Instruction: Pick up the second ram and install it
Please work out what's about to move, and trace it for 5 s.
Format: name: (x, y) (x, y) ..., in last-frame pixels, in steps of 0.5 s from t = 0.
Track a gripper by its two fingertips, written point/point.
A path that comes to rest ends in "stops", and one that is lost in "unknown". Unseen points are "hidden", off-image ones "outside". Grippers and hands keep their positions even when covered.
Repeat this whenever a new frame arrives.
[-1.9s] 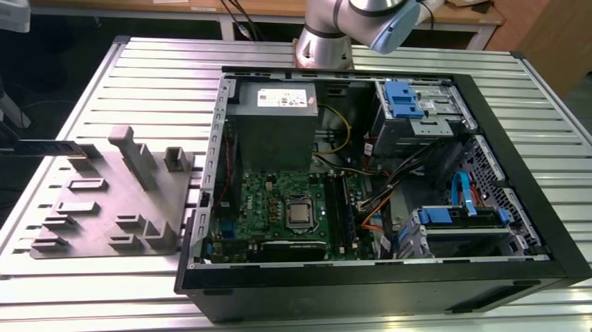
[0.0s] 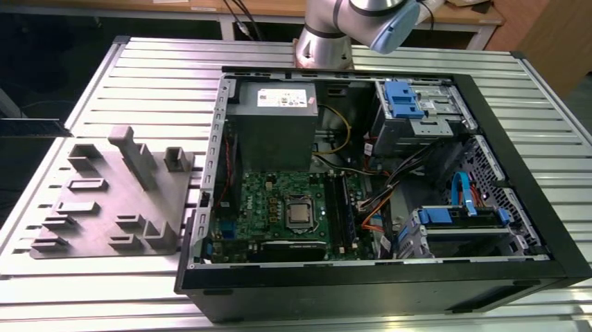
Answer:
RAM stick: (0, 128) (1, 127) (2, 125) (3, 124) (17, 124) (34, 124) (51, 124) (72, 124) (89, 124) (101, 124) (119, 125)
gripper: outside outside outside outside (6, 132)/(6, 132) (24, 132)/(24, 132) (44, 131)/(44, 131) (66, 131)/(66, 131) (82, 131)/(82, 131) (94, 131)/(94, 131) (111, 131)/(111, 131)

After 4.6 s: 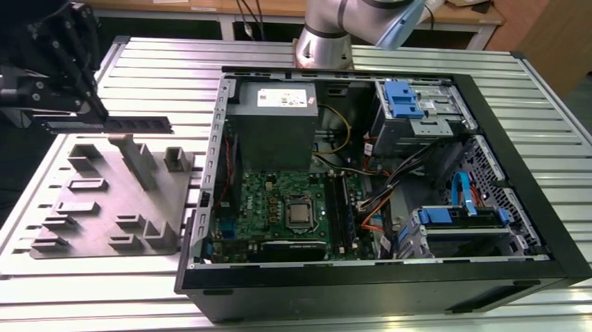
RAM stick: (104, 124) (123, 125) (142, 125) (162, 125) (181, 125) (201, 125) (222, 125) (243, 126) (262, 126) (283, 127) (303, 127)
gripper: (97, 131)/(97, 131) (114, 131)/(114, 131) (132, 131)/(132, 131) (151, 131)/(151, 131) (173, 131)/(173, 131) (194, 131)/(194, 131) (215, 131)/(215, 131) (237, 131)/(237, 131) (258, 131)/(258, 131) (279, 131)/(279, 131) (299, 131)/(299, 131)

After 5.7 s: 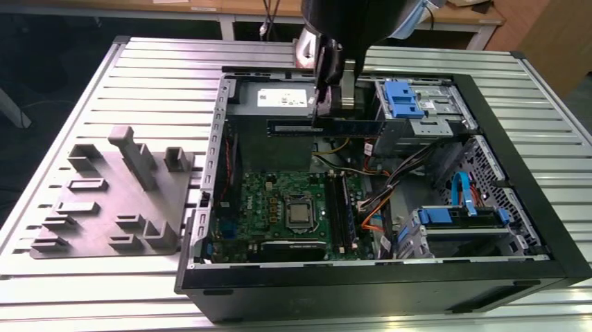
RAM stick: (325, 128) (324, 132) (323, 136) (323, 139) (322, 142) (321, 144) (321, 146) (319, 151) (318, 155) (318, 159) (317, 163)
gripper: (320, 131)/(320, 131) (320, 133)/(320, 133) (319, 139)/(319, 139) (318, 144)/(318, 144) (318, 144)/(318, 144) (317, 144)/(317, 144) (316, 149)/(316, 149) (315, 153)/(315, 153) (315, 158)/(315, 158) (314, 162)/(314, 162) (314, 166)/(314, 166)

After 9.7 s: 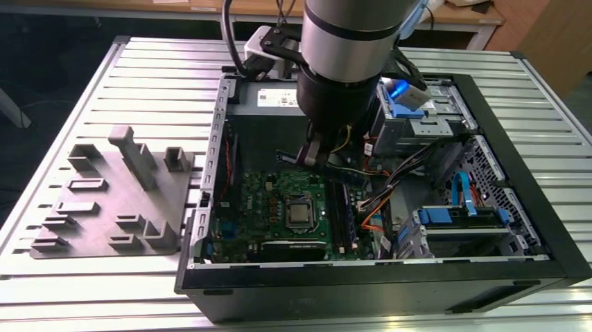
RAM stick: (321, 169) (322, 169) (322, 170) (323, 171) (325, 172) (326, 174) (327, 175) (328, 176) (329, 177) stops

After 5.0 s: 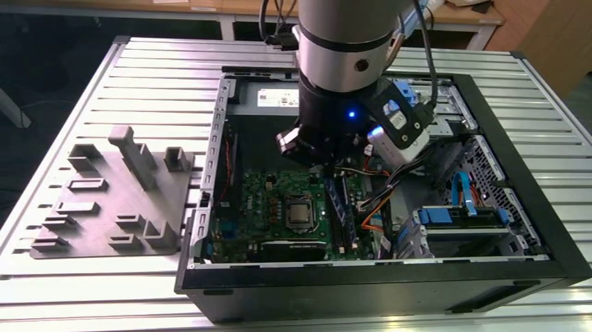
RAM stick: (331, 180) (331, 181) (332, 182) (333, 182) (334, 183) (335, 184) (337, 188) (339, 192) (340, 195) (341, 197) (342, 199)
gripper: (327, 178)/(327, 178) (327, 179)/(327, 179) (328, 181)/(328, 181) (328, 181)/(328, 181) (330, 181)/(330, 181) (330, 184)/(330, 184) (331, 186)/(331, 186) (334, 188)/(334, 188) (335, 191)/(335, 191) (335, 194)/(335, 194) (337, 196)/(337, 196)

